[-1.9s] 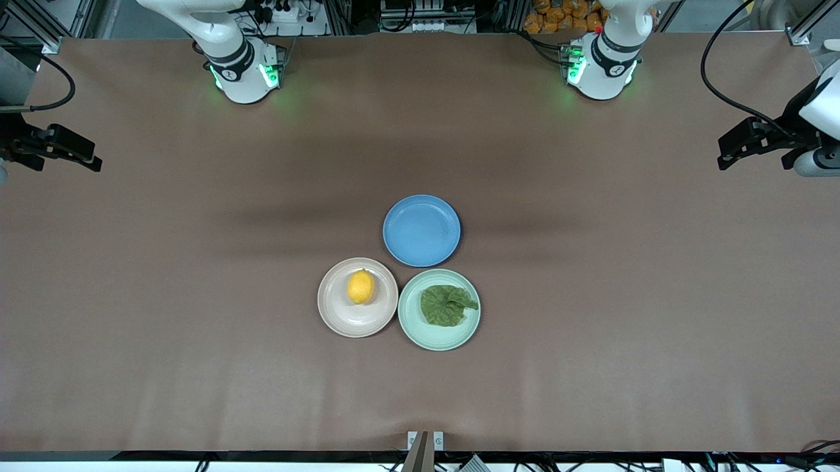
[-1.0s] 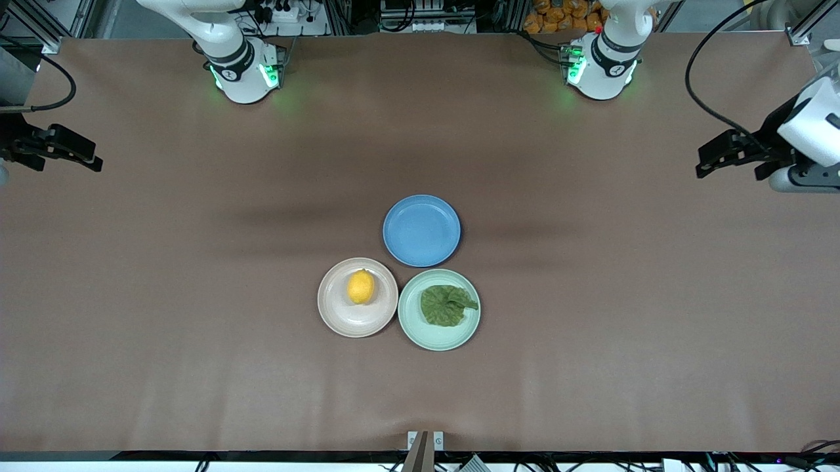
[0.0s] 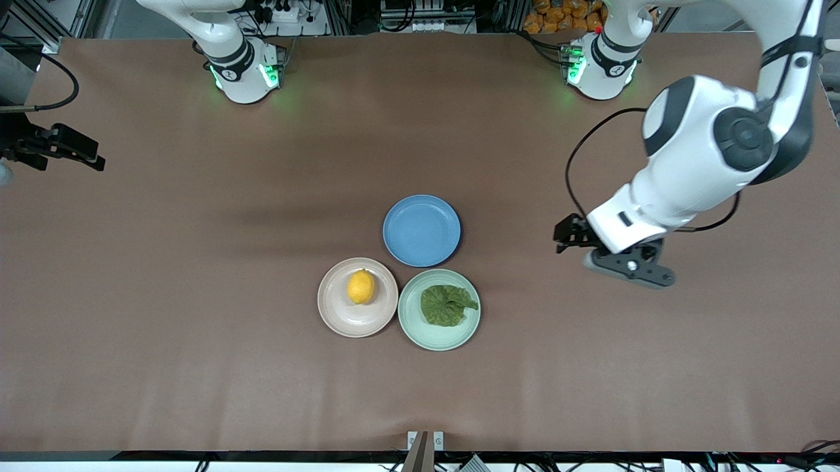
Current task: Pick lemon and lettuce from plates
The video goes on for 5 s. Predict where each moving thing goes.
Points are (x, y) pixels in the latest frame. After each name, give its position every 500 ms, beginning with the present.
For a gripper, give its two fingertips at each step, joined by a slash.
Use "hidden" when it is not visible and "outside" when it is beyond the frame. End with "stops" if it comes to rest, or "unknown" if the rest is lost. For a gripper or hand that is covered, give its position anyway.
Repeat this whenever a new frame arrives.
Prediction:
robot's left gripper: (557, 250)/(603, 264) (504, 268)/(546, 285) (458, 285)/(494, 304) (441, 296)/(473, 317) (429, 298)/(458, 318) (431, 303)/(453, 317) (438, 306)/(457, 318) stops
robot's right gripper: (49, 166)/(102, 166) (69, 166)/(122, 165) (102, 169)/(153, 166) (155, 189)/(200, 186) (213, 215)/(256, 213) (271, 235)/(311, 239) (317, 254)/(353, 263) (334, 266)/(368, 275) (344, 266)/(378, 276) (350, 269)/(382, 279) (346, 278)/(377, 288)

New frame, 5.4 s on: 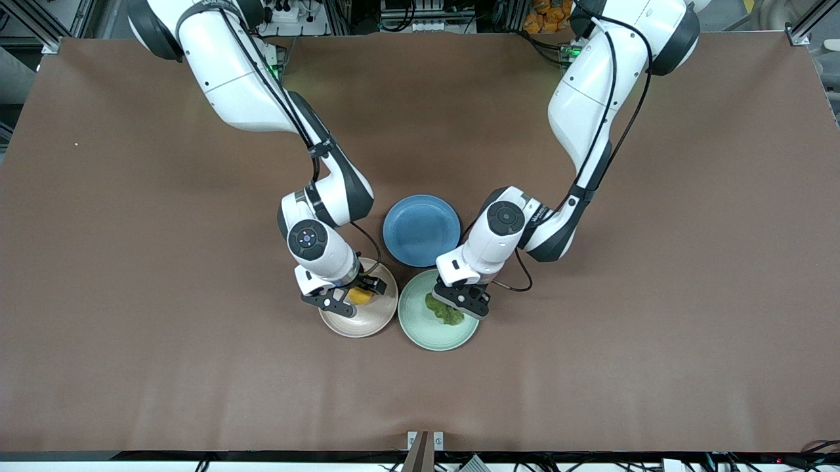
yellow lemon: (360, 290) (360, 290) (360, 291) (358, 291) (348, 291) (318, 296) (269, 301) (220, 301) (203, 294) (197, 290) (196, 286)
green lettuce leaf: (449, 305) (459, 306) (469, 307) (540, 310) (596, 300) (608, 299) stops
robot's left gripper: (450, 303)/(455, 305) (452, 303)/(452, 303) (458, 301)/(459, 301) (554, 312)/(555, 313) (623, 303)/(624, 304) (617, 299)/(622, 300) (641, 310)/(676, 321) (690, 293)/(743, 306) (735, 242)/(796, 245) (739, 197)/(801, 199) (720, 189)/(779, 192)
robot's right gripper: (346, 280)/(377, 290) (349, 283)/(380, 293) (350, 284)/(379, 294) (354, 287)/(375, 293) (347, 285)/(368, 293) (317, 291)/(339, 297) (265, 299)/(289, 302) (215, 301)/(239, 300) (194, 296)/(218, 294) (185, 288)/(208, 284) (188, 285)/(211, 281)

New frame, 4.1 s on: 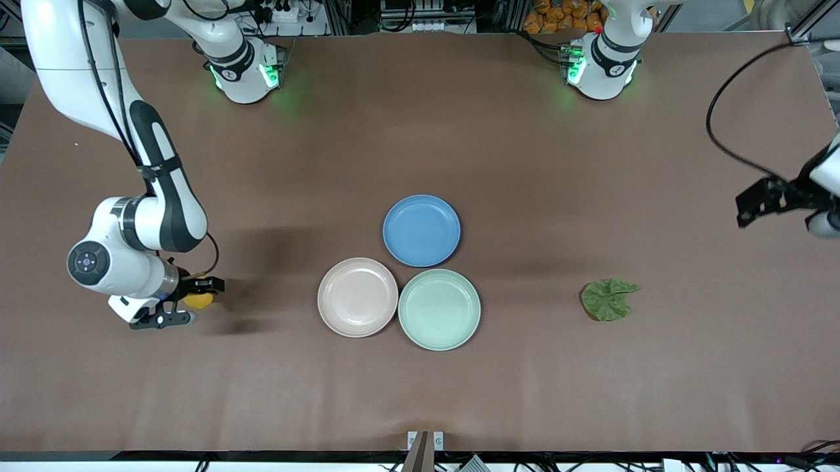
robot's left gripper: (741, 224)/(804, 226) (734, 195)/(795, 197) (715, 188)/(774, 192) (707, 186)/(766, 191) (706, 185)/(765, 190) stops
robot's right gripper: (193, 294)/(216, 291) (186, 286)/(209, 282) (187, 285)/(212, 281) (176, 286)/(211, 279) (153, 278)/(191, 272) (124, 255)/(165, 251) (78, 215)/(124, 211) (51, 176)/(102, 175) (46, 174)/(100, 172) stops

